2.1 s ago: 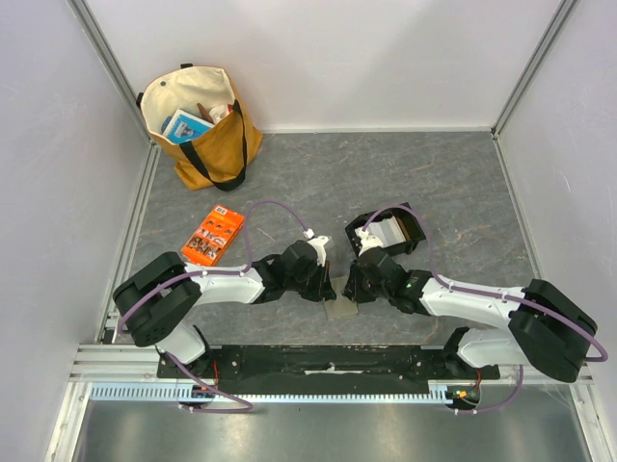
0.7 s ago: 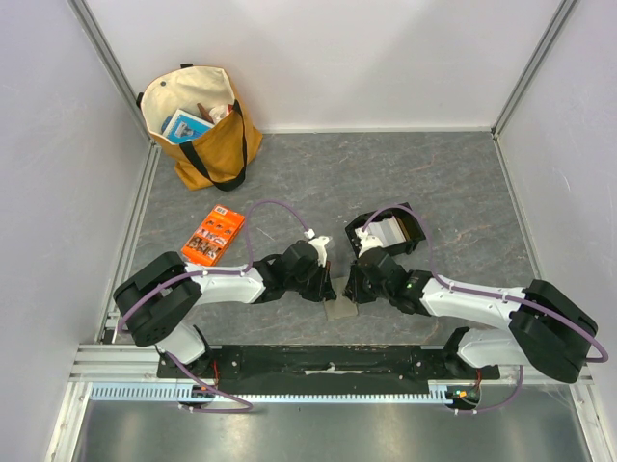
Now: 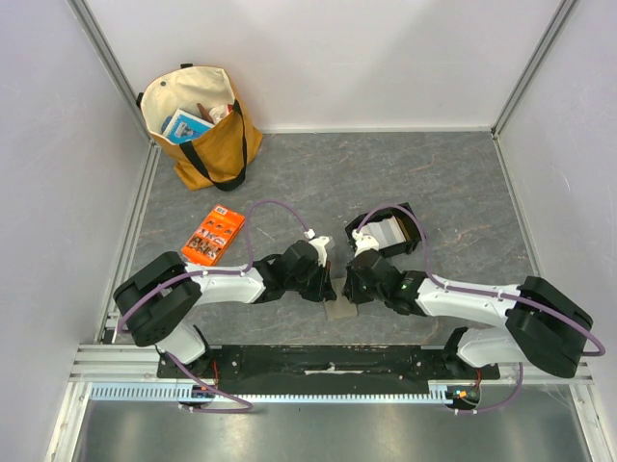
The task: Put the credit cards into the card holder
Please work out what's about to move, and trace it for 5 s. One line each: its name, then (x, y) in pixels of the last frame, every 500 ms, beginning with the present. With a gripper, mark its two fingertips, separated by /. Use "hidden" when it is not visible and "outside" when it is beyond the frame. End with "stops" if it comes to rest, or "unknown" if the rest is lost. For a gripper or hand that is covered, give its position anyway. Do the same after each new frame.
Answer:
grey-beige card holder: (339, 298) (339, 298) (339, 298) (339, 298) (338, 298) (337, 297) (337, 297) (337, 297) (340, 297) (352, 293) (355, 293)
robot's right gripper: (343, 293)/(343, 293) (344, 298)/(346, 297) (343, 297)/(344, 297) (343, 296)/(343, 296) (342, 296)/(342, 296) (341, 295)/(341, 295) (341, 295)/(341, 295) (340, 295)/(340, 295) (335, 293)/(343, 292) (352, 288)/(360, 287) (361, 279)/(363, 279)

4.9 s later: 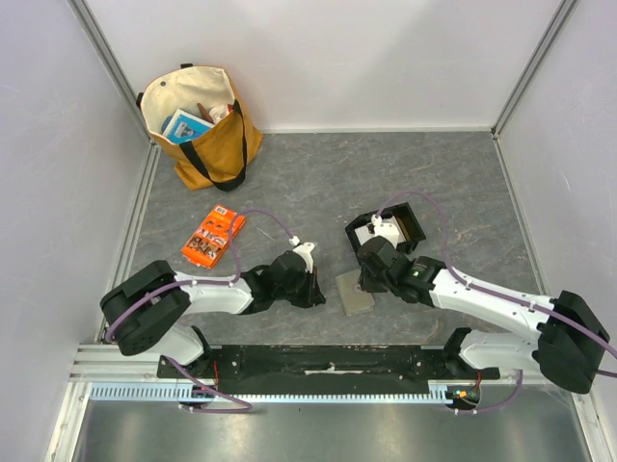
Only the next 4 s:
robot's left gripper: (324, 300)/(324, 300) (320, 298)/(320, 298) (314, 293)/(314, 293) (310, 292)/(315, 293) (310, 292)/(315, 292) (309, 291)/(313, 292) (296, 291)/(317, 294) (278, 292)/(303, 292) (267, 277)/(294, 273)
robot's right gripper: (361, 280)/(363, 280) (366, 283)/(366, 283) (366, 281)/(366, 281) (360, 283)/(360, 283) (360, 285)/(360, 285) (360, 285)/(360, 285) (361, 281)/(375, 281) (348, 286)/(363, 287) (391, 253)/(420, 262)

